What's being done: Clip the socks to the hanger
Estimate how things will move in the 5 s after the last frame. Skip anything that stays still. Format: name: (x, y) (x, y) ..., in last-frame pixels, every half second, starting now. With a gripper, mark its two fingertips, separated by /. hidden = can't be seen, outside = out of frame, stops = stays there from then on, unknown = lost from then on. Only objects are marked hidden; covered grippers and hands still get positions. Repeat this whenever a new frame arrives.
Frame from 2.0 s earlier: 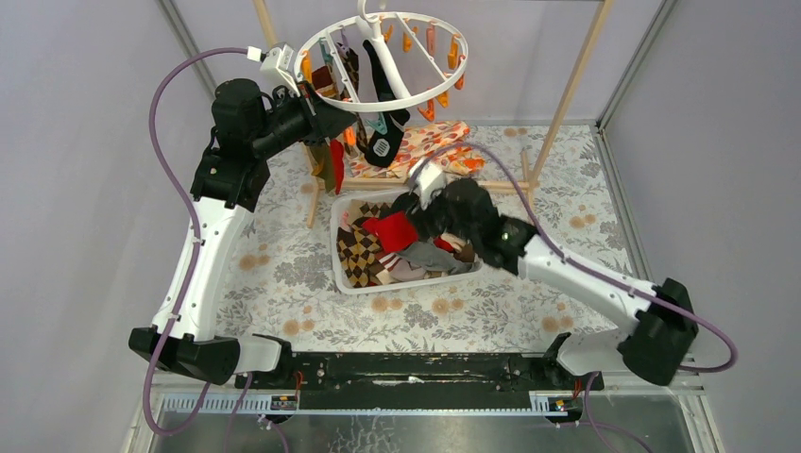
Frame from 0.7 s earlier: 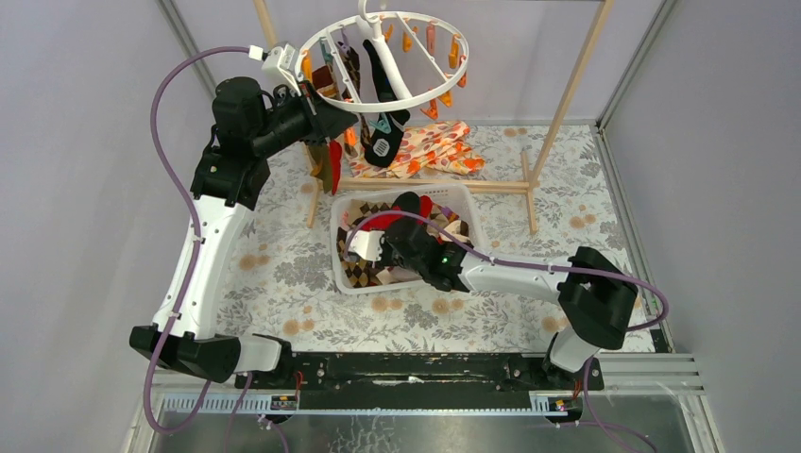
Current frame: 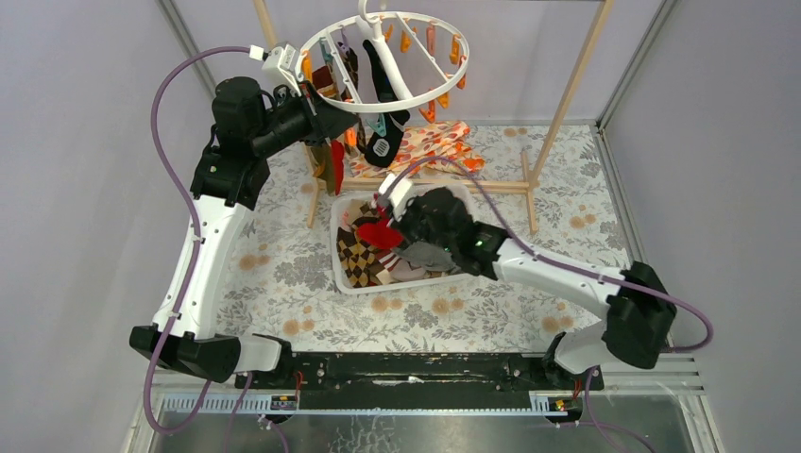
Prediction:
red sock: (379, 231) (370, 203) (361, 189) (353, 183) (351, 182) (349, 182) (347, 181) (347, 181) (349, 181) (348, 173) (351, 169)
robot's right gripper: (388, 214)/(388, 214) (375, 173)/(375, 173) (363, 162)/(363, 162) (355, 158)/(355, 158) (345, 156)/(345, 156) (340, 158)/(340, 158) (343, 159)/(343, 159) (339, 164)/(339, 164) (343, 165)/(343, 165) (342, 152)/(342, 152) (351, 148)/(351, 148)

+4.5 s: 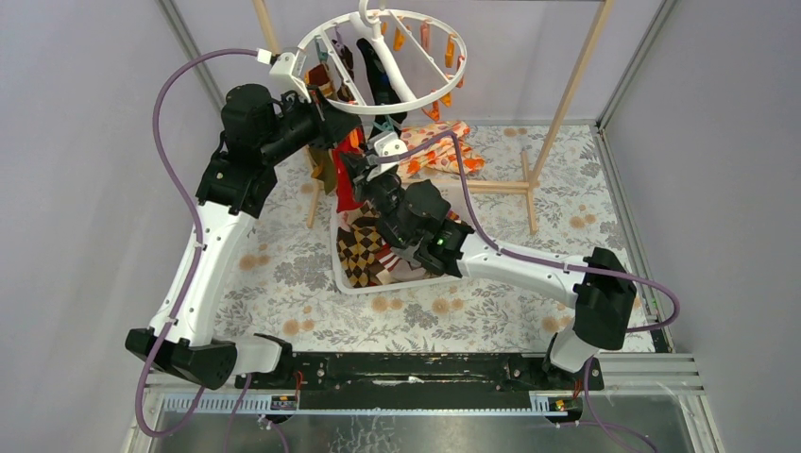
white round clip hanger: (380, 60) (380, 60) (382, 60) (382, 60) (389, 59) (392, 59) (397, 56) (399, 54) (400, 53) (398, 54) (395, 57)
red sock: (348, 173) (352, 169) (350, 171) (346, 177) (348, 179) (361, 163) (386, 162) (392, 160) (399, 160) (392, 163) (375, 167)
robot's left gripper: (356, 119)/(358, 119) (356, 118)/(358, 118) (357, 118)/(359, 118) (357, 118)/(359, 118) (349, 116)/(367, 119) (340, 117)/(363, 120) (334, 118)/(358, 121) (333, 126)/(357, 130) (332, 130)/(356, 134) (332, 128)/(356, 133) (338, 129)/(367, 134)
robot's right gripper: (341, 152)/(341, 152) (351, 148)/(351, 148) (349, 150)/(349, 150) (347, 145)/(347, 145) (351, 140)/(351, 140) (339, 151)/(366, 139) (399, 141)/(420, 133) (412, 134)/(430, 127) (414, 128)/(421, 123) (413, 133)/(416, 130) (377, 154)/(380, 152)

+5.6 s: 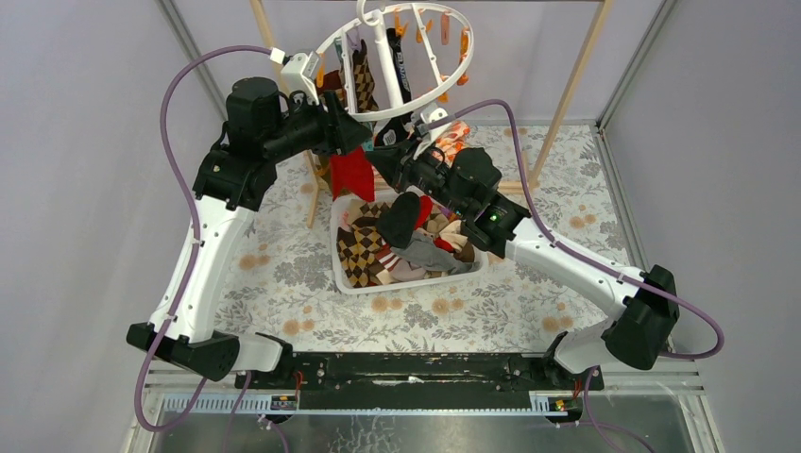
red sock: (354, 173) (352, 175) (352, 173) (350, 170) (345, 170) (339, 169) stops
robot's left gripper: (355, 129)/(370, 131) (361, 130)/(367, 131) (361, 131)/(367, 131) (350, 129)/(374, 132) (340, 126)/(367, 127) (336, 122)/(356, 122) (341, 122)/(344, 122) stops
robot's right gripper: (366, 154)/(369, 151) (359, 171)/(374, 162) (363, 152)/(365, 150) (361, 150)/(361, 150) (349, 150)/(352, 148) (343, 147)/(347, 145) (332, 153)/(348, 147) (374, 190)/(412, 179) (426, 217)/(452, 217) (423, 206)/(435, 208) (421, 203)/(421, 203)

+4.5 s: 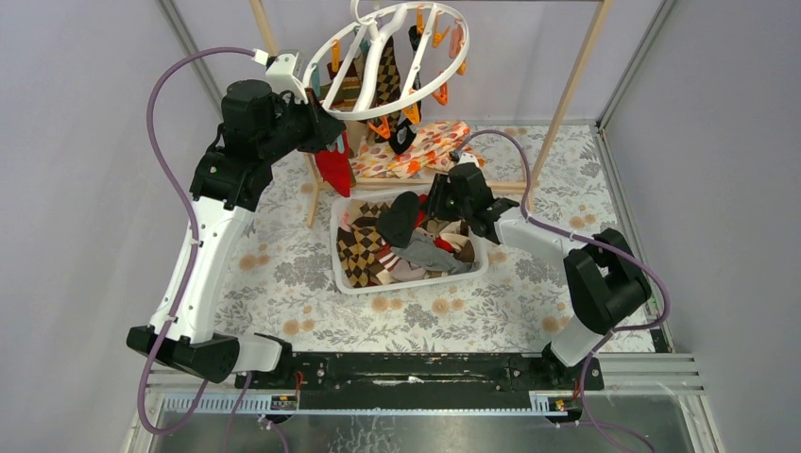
red sock with white trim: (427, 219) (422, 203) (417, 194) (407, 204) (404, 215) (431, 233) (447, 226) (452, 224) (452, 224) hidden hidden
plain black sock: (398, 220) (402, 204) (405, 193) (409, 196) (411, 200) stops
robot's right gripper: (422, 206)/(434, 208) (421, 203)/(421, 203) (429, 160)/(429, 160) (409, 191)/(409, 191) (409, 204)/(409, 204) (460, 214)/(482, 213) (396, 259)/(407, 240) (402, 255)/(405, 244) (401, 243)/(401, 243) (391, 238)/(395, 232) (399, 236)/(400, 236)

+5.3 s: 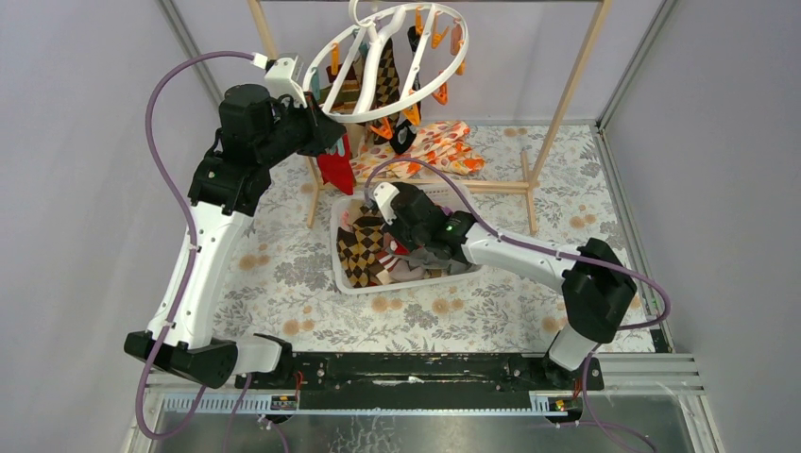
red sock with white trim: (413, 244) (416, 243) (419, 241) hidden hidden hidden hidden hidden (439, 235) (417, 248) (423, 244)
robot's right gripper: (401, 232)/(401, 232) (398, 223)/(398, 223) (394, 207)/(394, 207) (390, 233)/(400, 217) (396, 245)/(400, 236) (399, 225)/(401, 223) (400, 253)/(411, 231) (402, 251)/(408, 236) (406, 220)/(406, 220) (382, 230)/(382, 230) (412, 219)/(423, 222)

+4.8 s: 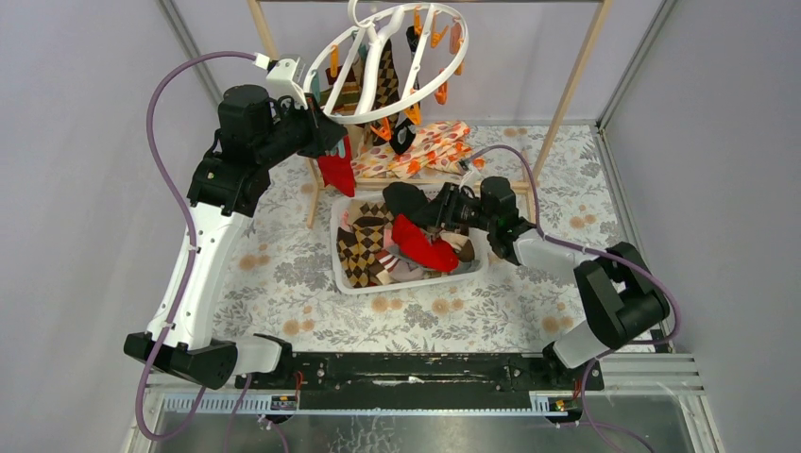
white round clip hanger: (386, 61) (386, 61) (386, 61) (386, 61) (386, 61) (391, 64) (399, 64) (400, 64) (401, 65) (398, 65) (394, 65)
red sock: (335, 169) (335, 169) (335, 169) (335, 169) (335, 169) (343, 176) (351, 179) (352, 179) (351, 179) stops
red sock with white trim: (423, 244) (423, 244) (423, 244) (422, 245) (419, 243) (404, 220) (387, 217) (376, 205) (373, 201) (369, 196) (365, 193)
robot's left gripper: (342, 129)/(344, 129) (342, 129)/(344, 130) (342, 129)/(344, 130) (342, 129)/(344, 130) (342, 129)/(345, 130) (352, 138)/(354, 138) (368, 142)/(369, 142) (369, 142)/(370, 142) (368, 144)/(369, 143) (367, 144)/(369, 144) (352, 143)/(370, 144)
robot's right gripper: (410, 216)/(415, 218) (404, 207)/(417, 207) (403, 224)/(413, 224) (401, 227)/(407, 228) (397, 225)/(397, 225) (392, 201)/(392, 201) (380, 195)/(380, 195) (369, 183)/(369, 183) (367, 173)/(367, 173) (365, 165)/(365, 165) (363, 166)/(358, 162)

